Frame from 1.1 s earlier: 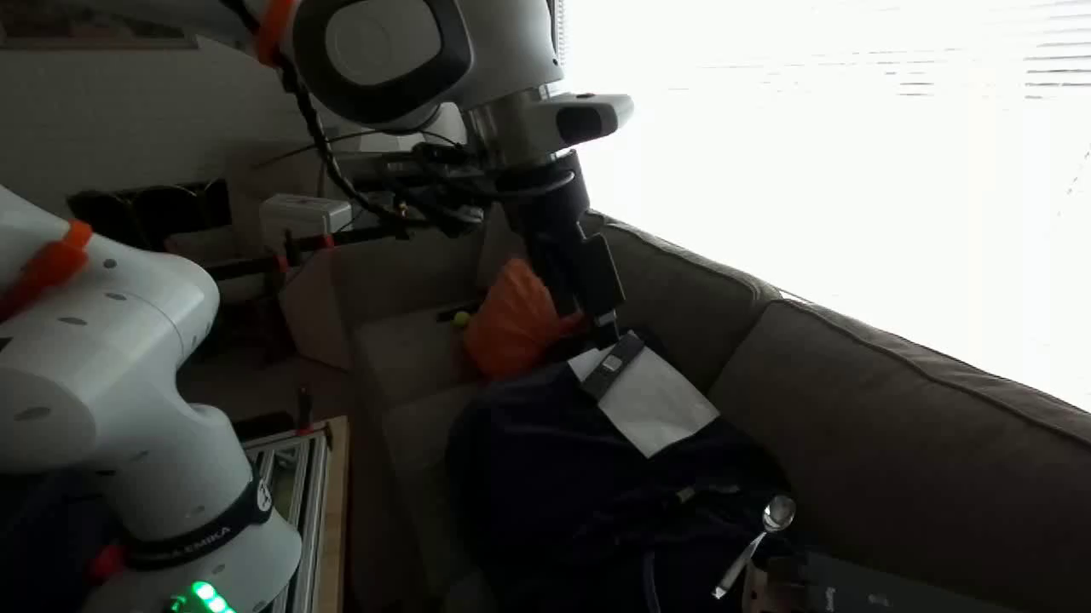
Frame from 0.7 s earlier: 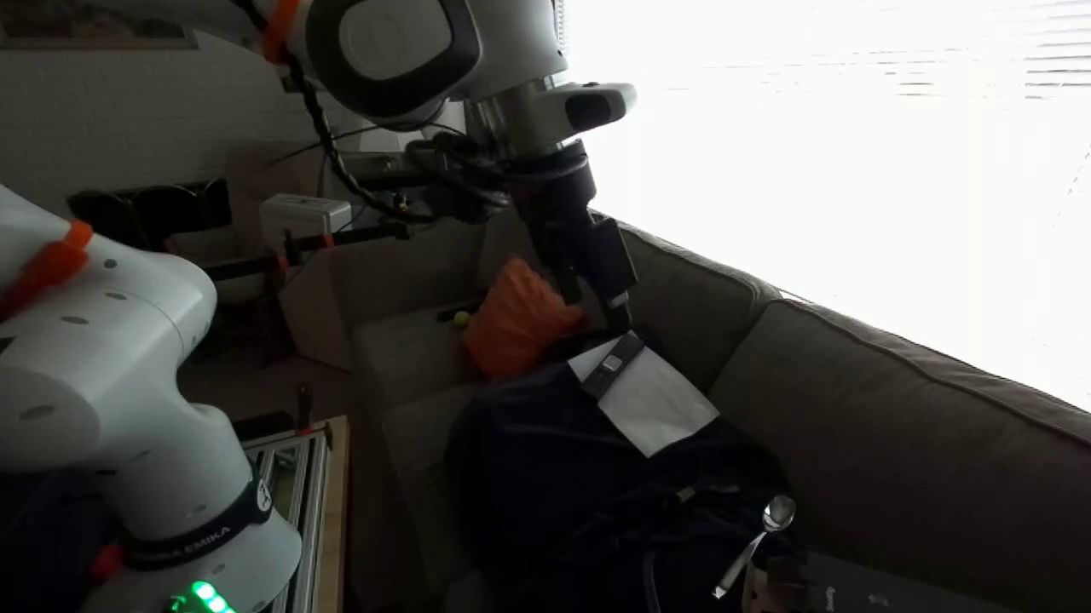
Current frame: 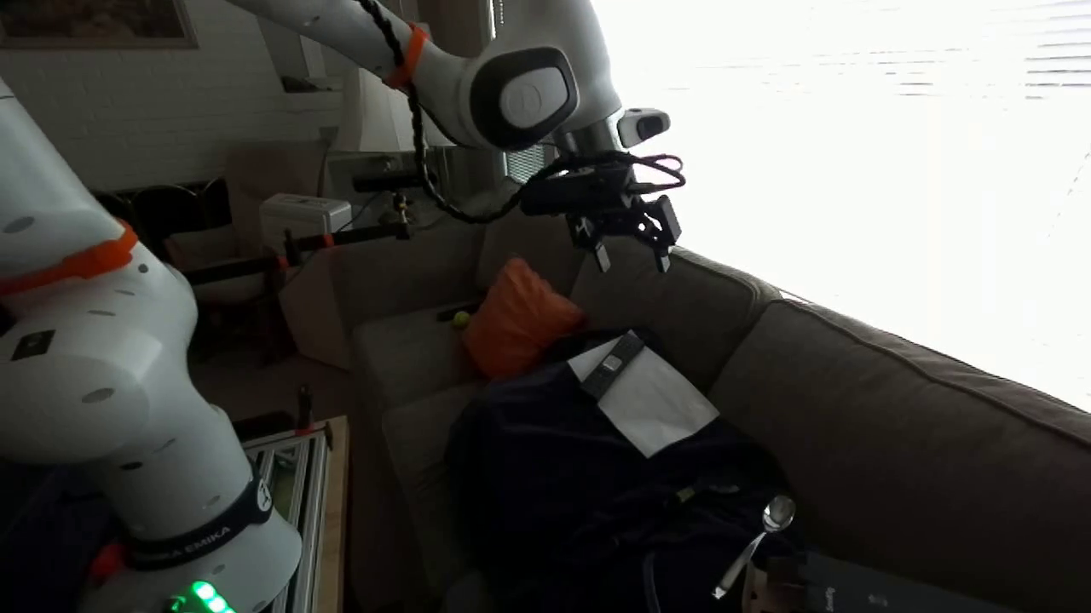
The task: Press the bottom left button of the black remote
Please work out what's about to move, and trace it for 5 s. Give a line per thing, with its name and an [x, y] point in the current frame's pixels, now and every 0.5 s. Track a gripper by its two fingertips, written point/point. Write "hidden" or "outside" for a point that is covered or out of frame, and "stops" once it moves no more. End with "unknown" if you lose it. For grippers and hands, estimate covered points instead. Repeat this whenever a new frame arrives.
gripper: [664, 269]/[608, 270] [638, 295]/[587, 292] [615, 328]/[567, 322] [615, 353]/[570, 345] [616, 350]/[570, 342] [591, 365]/[565, 360] [581, 377]/[580, 377] [588, 376]/[587, 376] stops

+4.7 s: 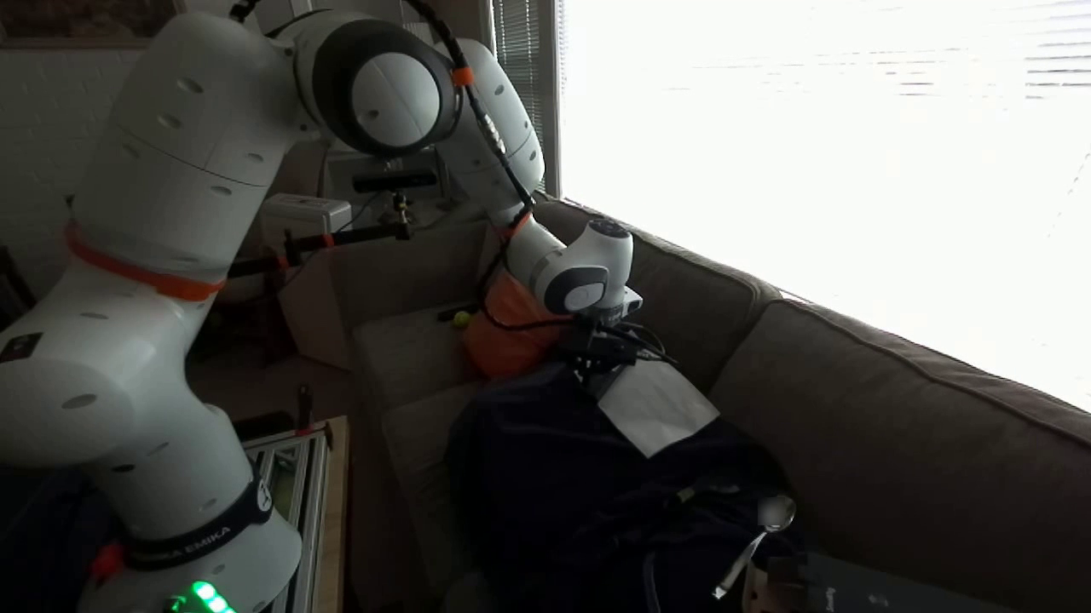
gripper: [587, 384]/[586, 384] [587, 386]/[586, 386] [586, 389]/[586, 389] [587, 389]/[587, 389] [576, 395]/[576, 395] [576, 396]/[575, 396] [580, 383]/[579, 382] [574, 372]/[574, 371] [584, 336]/[566, 335] [561, 294]/[522, 283] [546, 284]/[508, 269]

